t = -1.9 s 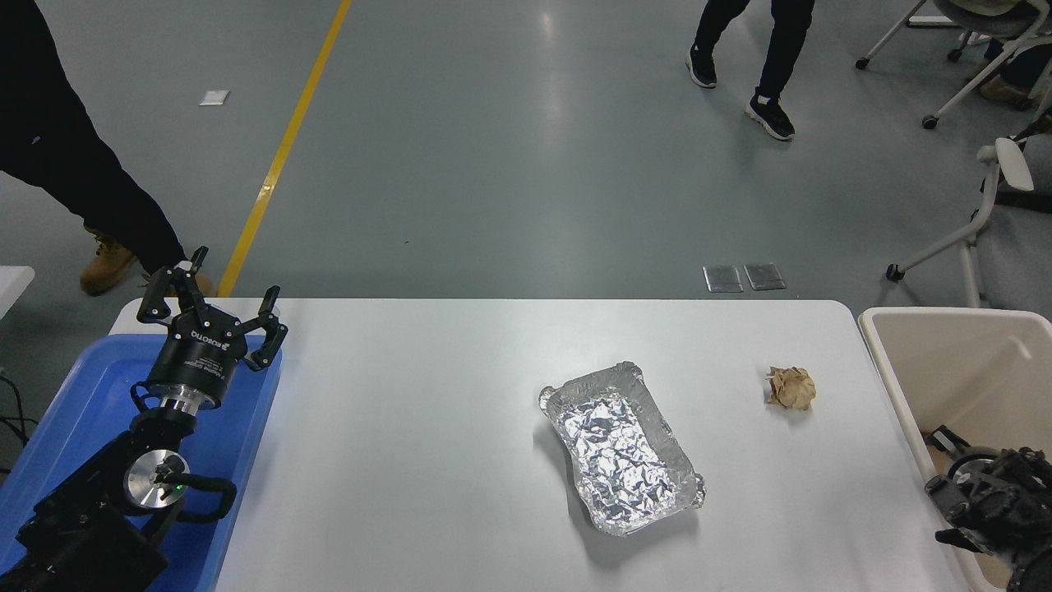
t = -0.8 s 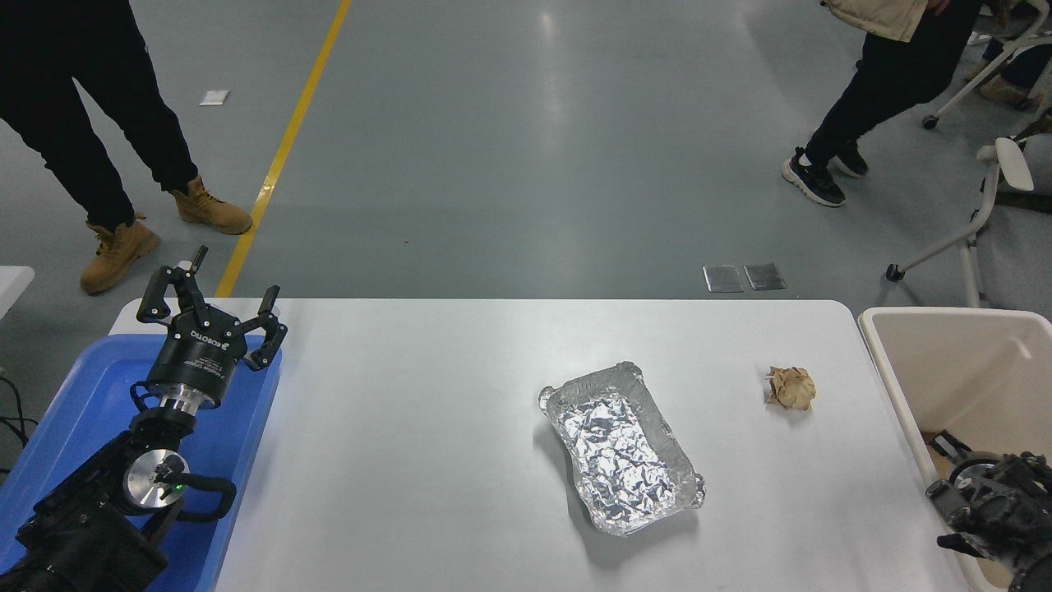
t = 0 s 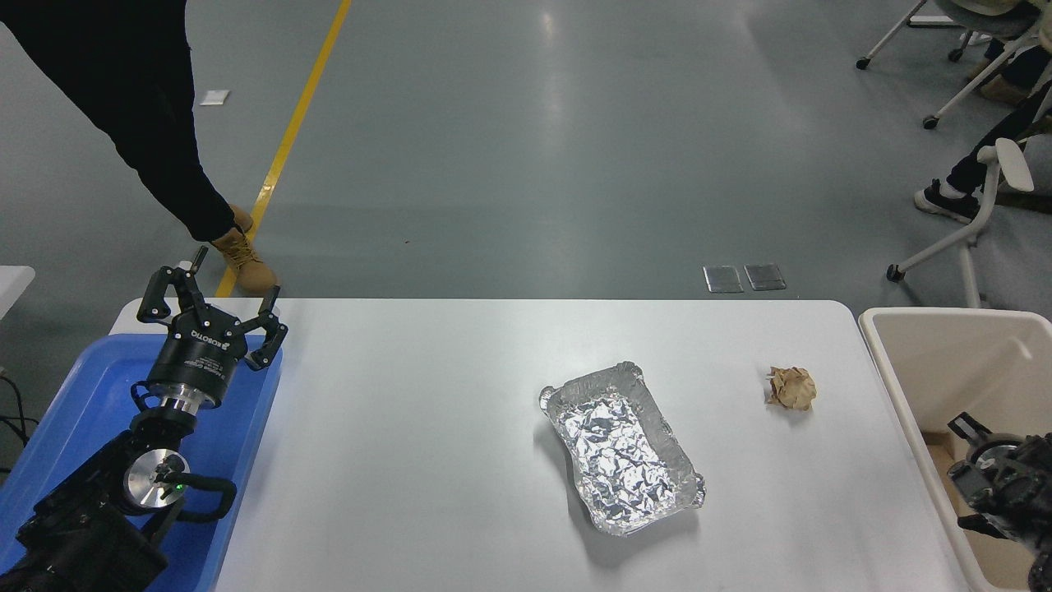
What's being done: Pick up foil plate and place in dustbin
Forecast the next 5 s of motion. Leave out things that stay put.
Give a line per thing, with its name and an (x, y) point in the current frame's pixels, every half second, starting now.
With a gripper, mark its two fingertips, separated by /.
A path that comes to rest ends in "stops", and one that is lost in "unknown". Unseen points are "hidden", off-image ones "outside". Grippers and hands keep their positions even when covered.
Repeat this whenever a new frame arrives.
robot's right gripper: (1000, 444)/(1000, 444) (1046, 311)/outside (1041, 120)/outside (830, 121)/(897, 164) (736, 243)/(817, 270) (717, 279)/(801, 299) (687, 339)/(767, 349) (647, 403)/(710, 403) (658, 428)/(716, 426) (665, 436)/(705, 437) (649, 440)/(649, 440)

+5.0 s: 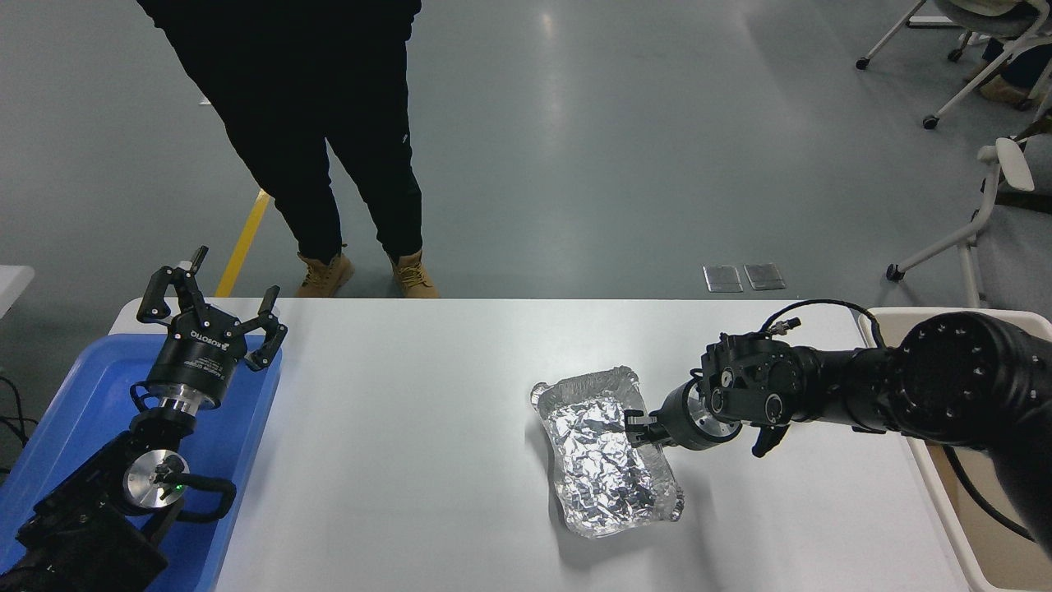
aluminium foil tray: (605, 452) (600, 452) (590, 391) (633, 276) (690, 193) (823, 158) (971, 232) (1032, 385) (981, 478) (939, 515) (944, 536)
robot's right gripper: (649, 440)/(649, 440) (645, 445)/(645, 445) (642, 372)/(642, 372) (700, 236)/(700, 236) (734, 192)/(734, 192) (886, 161)/(886, 161) (1036, 260)/(1036, 260) outside outside outside (993, 256)/outside

